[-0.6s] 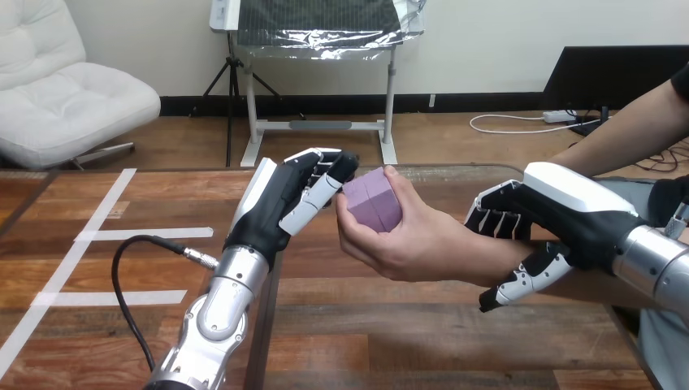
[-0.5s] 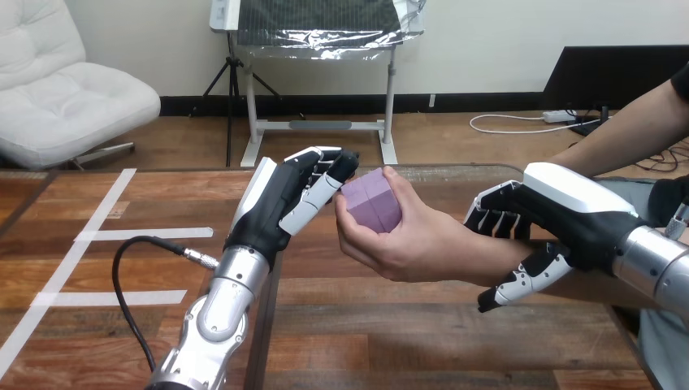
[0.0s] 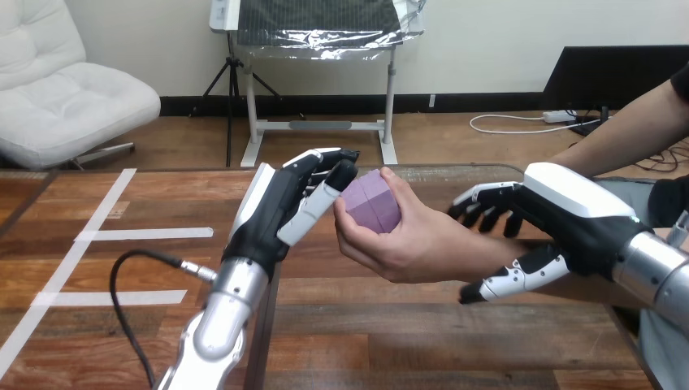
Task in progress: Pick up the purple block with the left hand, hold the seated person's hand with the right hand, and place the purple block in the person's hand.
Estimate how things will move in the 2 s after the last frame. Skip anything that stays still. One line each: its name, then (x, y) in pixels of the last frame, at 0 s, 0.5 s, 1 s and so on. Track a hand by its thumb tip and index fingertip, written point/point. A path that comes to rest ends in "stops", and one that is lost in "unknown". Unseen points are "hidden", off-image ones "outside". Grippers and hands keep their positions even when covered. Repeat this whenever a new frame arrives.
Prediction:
left robot hand: (350, 165) (329, 176) (302, 179) (269, 187) (250, 200)
right robot hand: (461, 296)/(450, 213) (449, 264)/(448, 163) (463, 225)/(456, 133) (478, 206)/(450, 128) (492, 206)/(442, 137)

